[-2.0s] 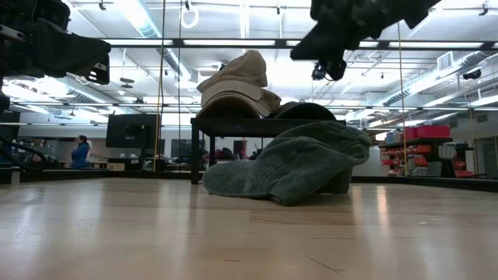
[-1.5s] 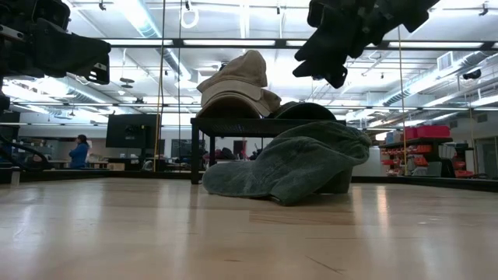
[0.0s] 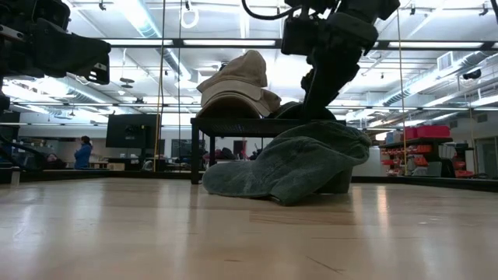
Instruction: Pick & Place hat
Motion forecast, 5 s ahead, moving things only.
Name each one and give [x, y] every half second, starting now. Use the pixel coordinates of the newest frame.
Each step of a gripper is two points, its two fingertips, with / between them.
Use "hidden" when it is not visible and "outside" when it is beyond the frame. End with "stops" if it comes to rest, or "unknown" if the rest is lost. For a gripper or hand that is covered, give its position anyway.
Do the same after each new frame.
dark green baseball cap: [293, 164] [293, 165] [294, 166] [296, 163] [310, 153] [327, 124] [343, 76] [343, 64] [338, 31] [339, 7] [360, 21]
robot's right gripper: [310, 114]/[304, 123] [322, 122]/[314, 129] [324, 141]/[316, 144] [313, 129]/[310, 131] [315, 131]/[315, 131] [325, 85]/[325, 85] [341, 38]/[341, 38] [333, 36]/[333, 36] outside outside outside

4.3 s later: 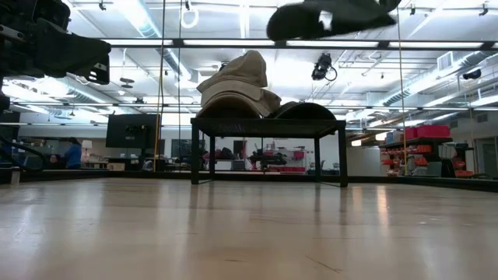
dark green baseball cap: [333, 11] [349, 0] [376, 52] [404, 105] [419, 141] [416, 155] [414, 163] stops
robot's right gripper: outside outside [376, 4]/[376, 4] [398, 67]/[397, 67] [407, 98]/[406, 98] [408, 102]/[398, 96] [411, 94]/[380, 82] [355, 64]/[339, 68] [395, 82]/[380, 94] [394, 98]/[383, 119] [381, 112]/[372, 138]

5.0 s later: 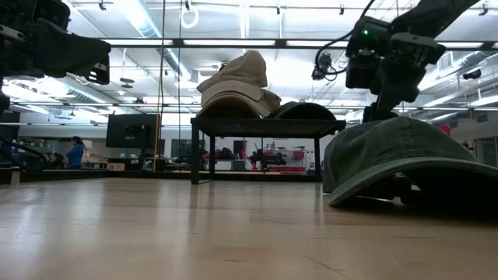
dark green baseball cap: [414, 163] [414, 163] [414, 163] [414, 162] [414, 159] [399, 148] [355, 108] [343, 78] [331, 54] [319, 50] [314, 50]
robot's right gripper: [381, 112]/[372, 138] [377, 125]/[369, 152] [382, 127]/[371, 158] [383, 131]/[377, 147] [383, 133]/[381, 139] [371, 89]/[369, 95] [359, 25]/[355, 32] outside outside [336, 0]/[333, 1] [326, 1]/[325, 1]

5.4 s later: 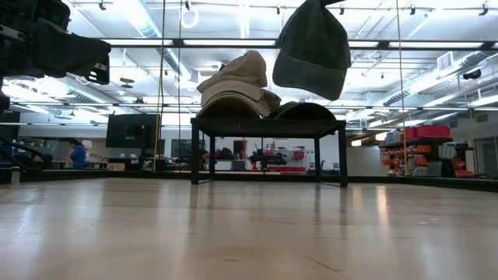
dark green baseball cap: [312, 49] [306, 58] [309, 64] [308, 69] [303, 75] [300, 79] [300, 84] [301, 91] stops
robot's right gripper: [321, 5]/[320, 5] [315, 18]/[314, 17] [316, 25]/[316, 24] [312, 32]/[311, 32] [305, 41]/[304, 40] [302, 53]/[302, 52] [305, 54]/[305, 53] [305, 54]/[305, 52] [306, 56]/[307, 51] [294, 35]/[295, 37] [279, 45]/[279, 48]

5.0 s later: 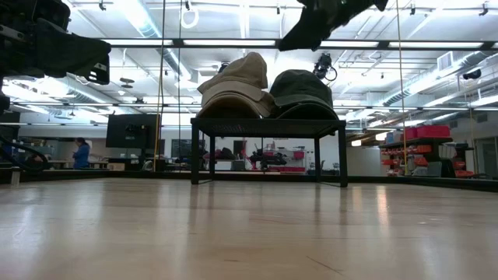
robot's right gripper: [279, 45]/[279, 48] [286, 56]/[286, 56] [287, 39]/[287, 39] [278, 47]/[278, 47] [276, 78]/[276, 78] [275, 89]/[275, 89] [281, 92]/[281, 92] [285, 94]/[285, 94] [278, 85]/[278, 85] [314, 69]/[314, 69] [339, 94]/[339, 94]

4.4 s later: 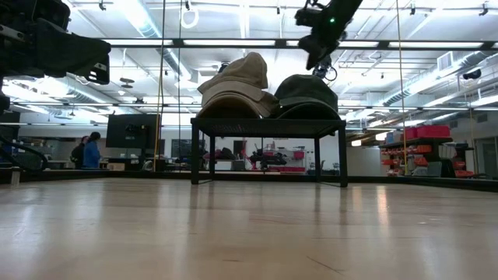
dark green baseball cap: [305, 95] [301, 94] [298, 94] stops
robot's right gripper: [306, 70]/[306, 70] [340, 85]/[340, 85] [327, 104]/[327, 104] [312, 98]/[312, 98] [326, 92]/[326, 92] [314, 65]/[314, 65] [290, 64]/[290, 64] [300, 76]/[300, 76] [334, 97]/[334, 97] [359, 99]/[359, 99] [373, 100]/[373, 100]

